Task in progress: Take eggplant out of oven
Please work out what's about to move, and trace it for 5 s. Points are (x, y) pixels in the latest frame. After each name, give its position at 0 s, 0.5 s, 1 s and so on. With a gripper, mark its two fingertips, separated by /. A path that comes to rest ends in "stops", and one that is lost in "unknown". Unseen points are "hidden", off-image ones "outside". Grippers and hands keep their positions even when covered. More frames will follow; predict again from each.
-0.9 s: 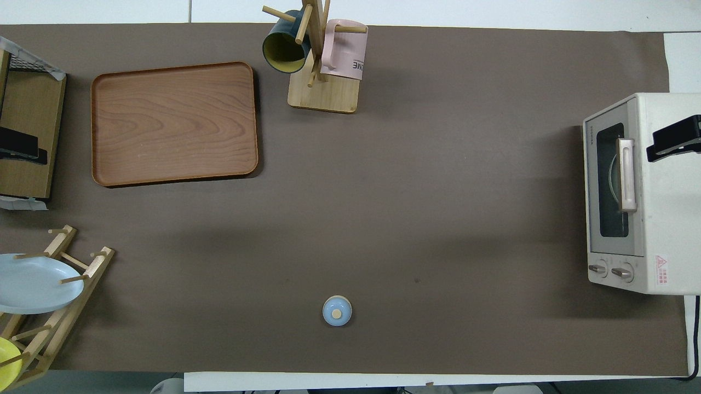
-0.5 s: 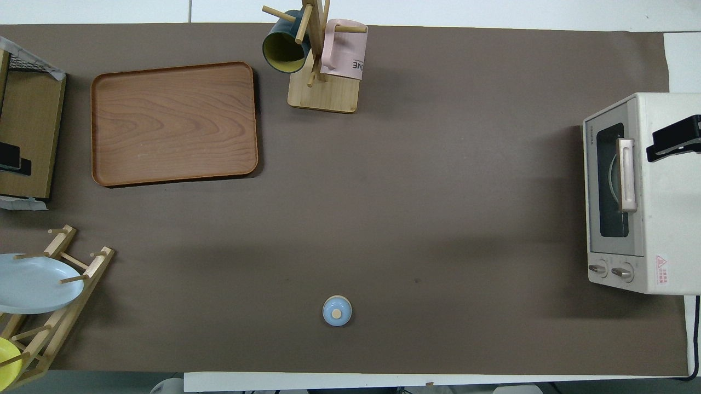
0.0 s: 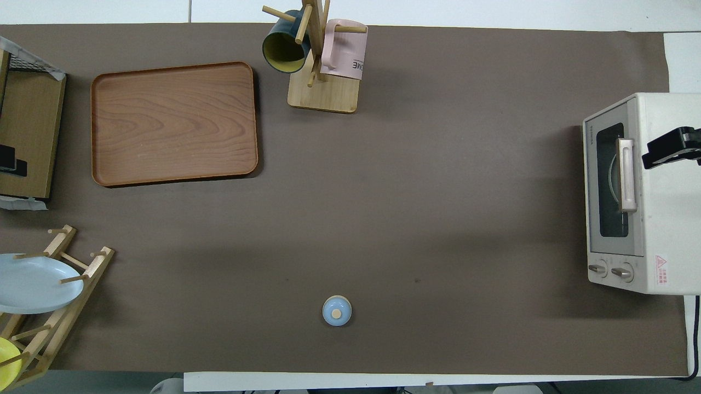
oven door: (612, 178) (612, 178) (612, 178) (603, 178) (564, 183) (555, 185) stops
green plate: (635, 181) (635, 181) (635, 181) hidden (635, 181) hidden hidden hidden hidden hidden (345, 194)
dark purple eggplant: hidden hidden hidden hidden hidden hidden hidden hidden hidden (452, 187) (356, 193)
robot's right gripper: (700, 157)/(651, 161) (644, 156)/(643, 156) (635, 164)/(634, 164) (618, 168)/(618, 168) (529, 165)/(528, 166) (494, 157)/(491, 157) (587, 159)/(555, 158) (580, 173)/(553, 174) (556, 172)/(554, 172) (378, 183)/(377, 183) (311, 184)/(307, 183)

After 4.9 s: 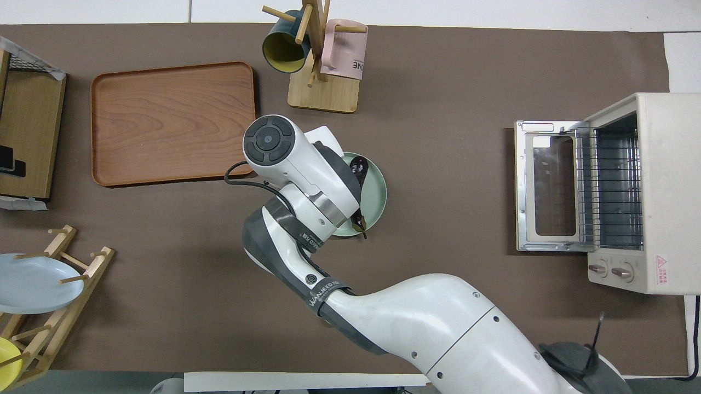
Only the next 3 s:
oven door: (552, 186) (552, 186) (552, 186) (552, 186) (553, 186) hidden (612, 178)
dark purple eggplant: (357, 194) (354, 193) (352, 192) (352, 192) (334, 179) (230, 145) (176, 131)
robot's left gripper: (22, 173)/outside (116, 164)/(64, 171) (343, 186)/(303, 195) (363, 185)/(337, 190) (351, 184)/(339, 186) (206, 130)/(193, 134) (179, 130)/(164, 132)
robot's right gripper: (314, 187)/(313, 187) (332, 150)/(312, 144) (458, 163)/(454, 163) (498, 179)/(498, 179) (515, 182)/(514, 182) (544, 174)/(543, 174) (631, 171)/(607, 175)

